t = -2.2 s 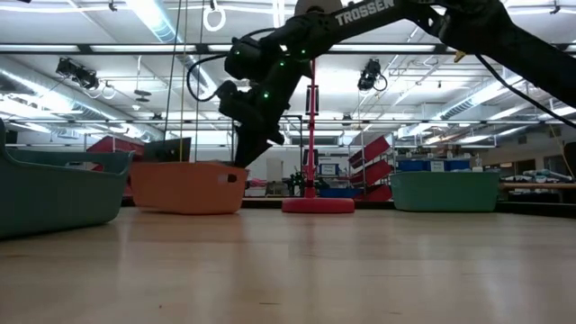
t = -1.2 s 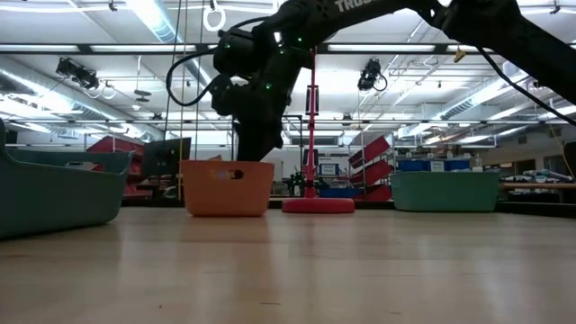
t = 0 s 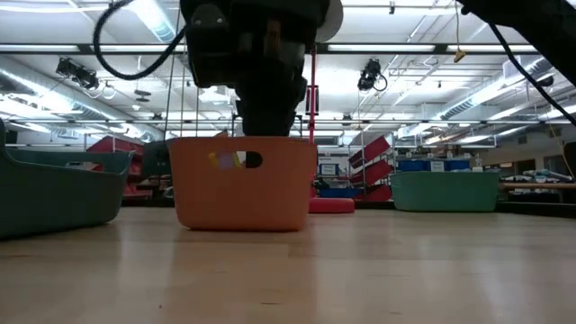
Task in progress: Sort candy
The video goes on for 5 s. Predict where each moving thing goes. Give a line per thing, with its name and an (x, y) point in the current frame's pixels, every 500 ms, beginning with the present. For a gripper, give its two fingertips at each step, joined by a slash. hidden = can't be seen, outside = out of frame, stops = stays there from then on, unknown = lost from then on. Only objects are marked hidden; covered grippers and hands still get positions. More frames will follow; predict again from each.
orange plastic basket: (242, 184) (243, 183) (245, 183) (233, 180) (223, 178) (221, 178) (219, 178) (213, 178) (204, 177) (194, 176) (193, 176)
robot's right gripper: (257, 163)/(257, 163) (269, 131)/(269, 131) (288, 110)/(288, 110) (270, 167)/(270, 167) (259, 167)/(259, 167) (299, 122)/(299, 122) (296, 167)/(296, 167) (269, 154)/(269, 154) (300, 139)/(300, 139) (345, 166)/(345, 166) (315, 179)/(315, 179)

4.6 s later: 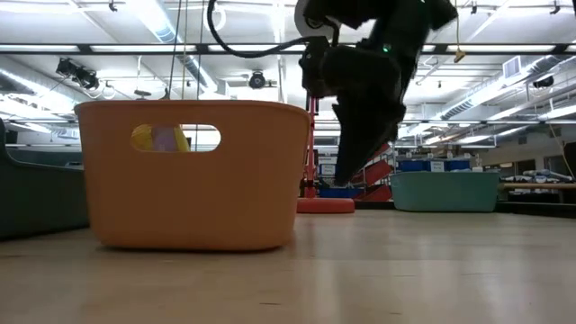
orange plastic basket: (193, 176) (193, 176) (187, 175) (167, 174) (140, 173) (117, 172) stops
robot's right gripper: (343, 180)/(343, 180) (315, 180)/(315, 180) (300, 170)/(300, 170) (310, 202)/(310, 202) (265, 199)/(265, 199) (259, 192)/(259, 192) (269, 83)/(269, 83) outside outside outside (37, 64)/(37, 64)

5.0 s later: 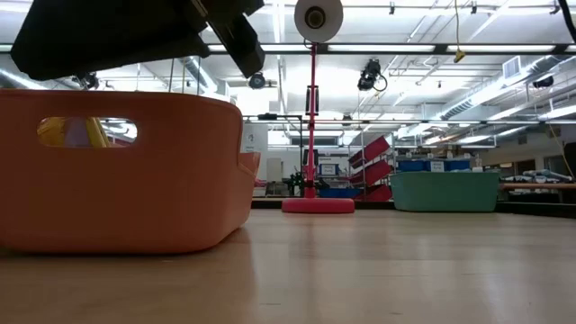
orange plastic basket: (117, 172) (117, 172) (123, 173) (129, 174) (134, 175) stops
robot's right gripper: (37, 64)/(37, 64) outside (36, 94)/(36, 94) (48, 102)/(48, 102) (60, 110)/(60, 110) (39, 18)/(39, 18) (297, 26)/(297, 26) (353, 54)/(353, 54) (367, 72)/(367, 72) (356, 80)/(356, 80) (384, 121)/(384, 121)

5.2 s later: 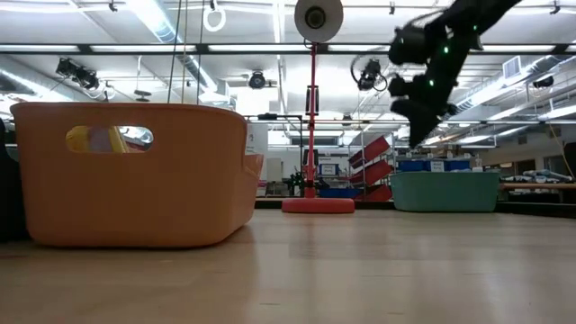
green plastic basket: (445, 192) (445, 192) (452, 192) (459, 191) (461, 191) (460, 191) (453, 190) (439, 189) (435, 189) stops
robot's right gripper: (409, 145)/(409, 145) (444, 175)/(444, 175) (455, 178)/(455, 178) (444, 178)/(444, 178) (425, 176)/(425, 176) (433, 177)/(433, 177) (435, 182)/(435, 182) (396, 170)/(396, 170) (398, 166)/(398, 166) (406, 164)/(406, 164) (402, 148)/(402, 148)

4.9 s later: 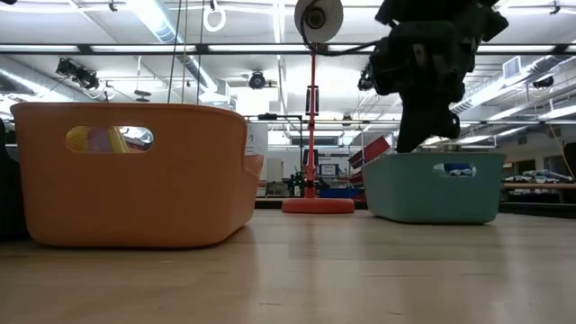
green plastic basket: (433, 188) (433, 188) (433, 188) (433, 187) (435, 187) (442, 185) (458, 183) (474, 182) (474, 182) (474, 182) (449, 181)
robot's right gripper: (403, 152)/(403, 152) (406, 141)/(406, 141) (396, 157)/(396, 157) (400, 170)/(400, 170) (395, 158)/(395, 158) (418, 155)/(418, 155) (459, 149)/(459, 149) (477, 120)/(477, 120) (466, 128)/(466, 128) (513, 154)/(513, 154) (503, 199)/(503, 199)

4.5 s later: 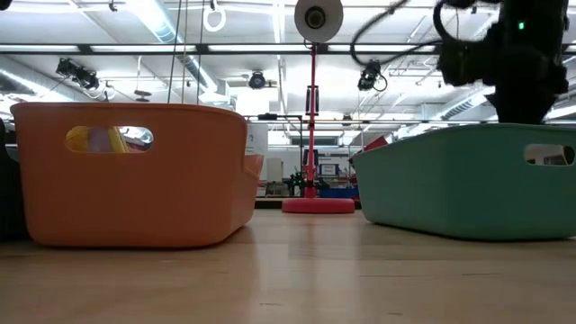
green plastic basket: (474, 182) (449, 181) (424, 181) (402, 181) (393, 180) (387, 180) (385, 180) (380, 178) (376, 177) (374, 177) (360, 176)
robot's right gripper: (513, 154)/(513, 154) (503, 199)/(503, 199) (462, 191)/(462, 191) (430, 184)/(430, 184) (423, 178)/(423, 178) (439, 190)/(439, 190) (378, 169)/(378, 169) (383, 167)/(383, 167) (398, 176)/(398, 176) (422, 219)/(422, 219) (398, 218)/(398, 218)

